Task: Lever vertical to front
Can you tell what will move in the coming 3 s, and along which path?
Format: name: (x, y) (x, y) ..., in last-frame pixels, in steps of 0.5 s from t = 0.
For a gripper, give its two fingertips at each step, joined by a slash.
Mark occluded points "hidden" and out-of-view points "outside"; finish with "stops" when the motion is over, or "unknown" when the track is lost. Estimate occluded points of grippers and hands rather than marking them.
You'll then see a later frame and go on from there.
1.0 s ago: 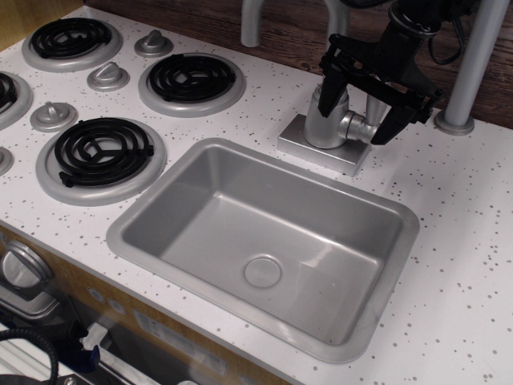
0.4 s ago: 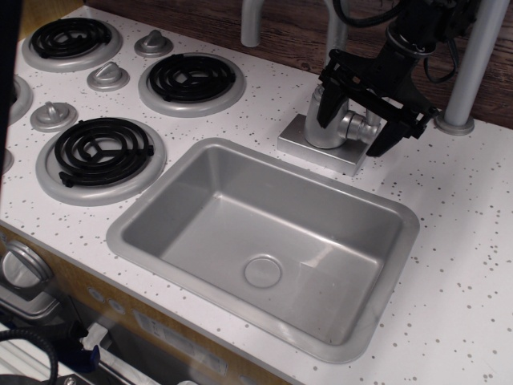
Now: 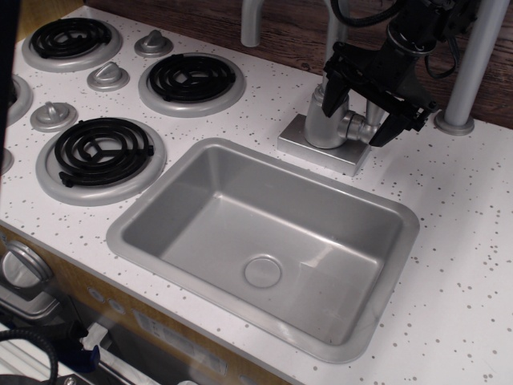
silver faucet lever: (374, 111) (374, 111) (374, 111) (372, 113) (370, 119) (360, 140) (358, 152)
black robot gripper: (328, 116)/(373, 145) (336, 93)/(381, 123) (350, 79)/(393, 109) (363, 90)/(384, 104) (356, 104)/(378, 116) (343, 149)/(362, 157) (339, 166)/(346, 170)

